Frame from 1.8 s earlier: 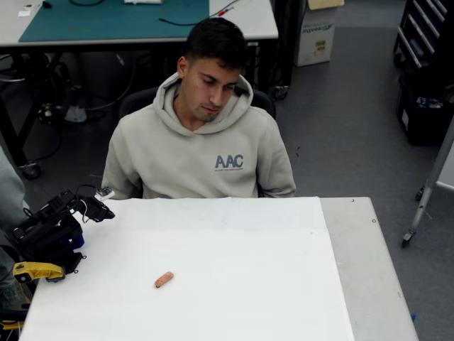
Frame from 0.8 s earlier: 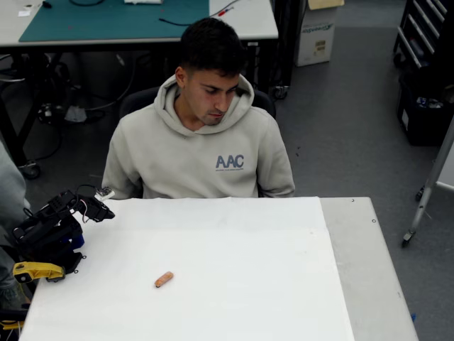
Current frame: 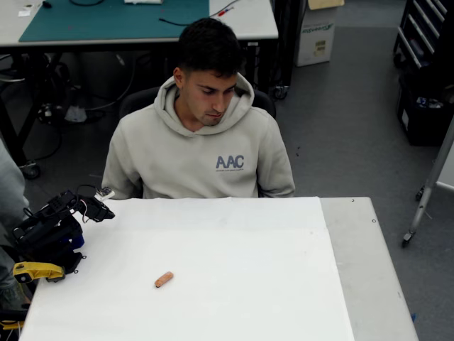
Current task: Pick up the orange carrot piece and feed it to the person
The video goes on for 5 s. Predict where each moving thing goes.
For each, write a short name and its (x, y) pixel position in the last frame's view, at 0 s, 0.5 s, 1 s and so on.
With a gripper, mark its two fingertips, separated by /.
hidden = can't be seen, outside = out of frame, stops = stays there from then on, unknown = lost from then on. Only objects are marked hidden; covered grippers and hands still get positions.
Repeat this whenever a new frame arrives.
gripper: (117, 214)/(118, 214) (117, 214)/(118, 214) (117, 214)/(118, 214) (117, 214)/(118, 214) (119, 206)/(119, 206) (124, 196)/(124, 196) (143, 210)/(144, 210) (162, 230)/(163, 230) (162, 256)/(162, 256) (154, 273)/(155, 273) (154, 274)/(154, 274)

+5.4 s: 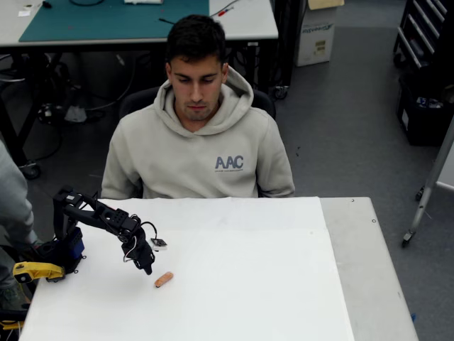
gripper: (155, 273)/(155, 273) (160, 274)/(160, 274) (166, 274)/(166, 274) (166, 274)/(166, 274) (158, 273)/(158, 274) (158, 273)/(158, 275) (158, 274)/(161, 285) (162, 274)/(166, 285) (165, 277)/(169, 289) (161, 285)/(163, 288) (146, 287)/(147, 291)

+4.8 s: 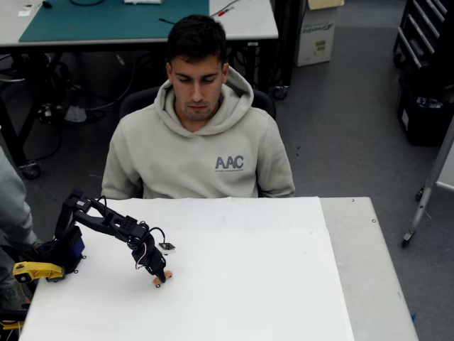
orange carrot piece: (162, 278) (161, 279) (174, 262) (194, 232) (201, 195) (207, 158) (202, 137) (204, 130) (201, 126) (198, 124) (197, 123)
gripper: (147, 288)/(148, 291) (155, 282)/(156, 285) (178, 266)/(180, 269) (199, 232)/(200, 233) (212, 188)/(213, 188) (210, 157)/(211, 156) (205, 137)/(206, 135) (207, 129)/(207, 127) (202, 123)/(202, 121) stops

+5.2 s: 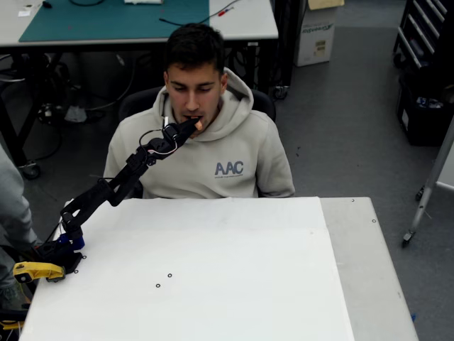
gripper: (200, 121)/(200, 119) (202, 123)/(202, 118) (208, 130)/(207, 124) (210, 132)/(210, 131) (208, 131)/(208, 130) (207, 133)/(207, 133) (191, 146)/(191, 146) (158, 194)/(159, 194) (141, 211)/(141, 211) (125, 213)/(126, 214) (124, 213)/(124, 213)

